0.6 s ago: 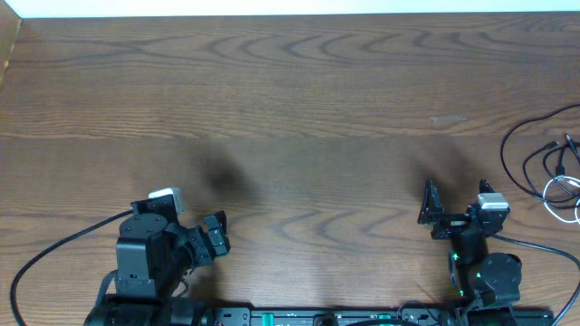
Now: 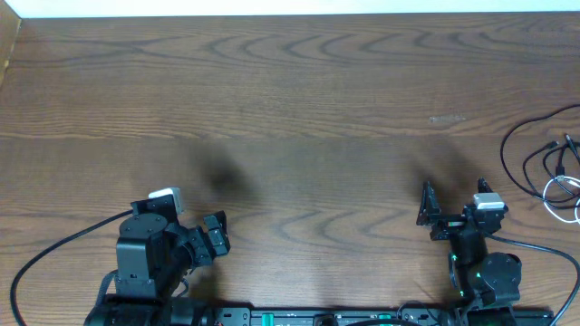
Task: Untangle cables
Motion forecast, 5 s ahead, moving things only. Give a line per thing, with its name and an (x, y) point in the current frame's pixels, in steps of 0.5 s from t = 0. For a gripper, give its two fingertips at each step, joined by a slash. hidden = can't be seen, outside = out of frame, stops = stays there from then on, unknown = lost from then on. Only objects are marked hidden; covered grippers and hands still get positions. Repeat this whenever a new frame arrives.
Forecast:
robot's left gripper: (176, 226)/(222, 216) (176, 226)/(222, 216) (176, 226)/(222, 216) (175, 226)/(221, 216) (167, 218)/(215, 210) (176, 187)/(223, 186) (179, 170)/(231, 180) (180, 172)/(231, 182) (179, 182)/(227, 187) stops

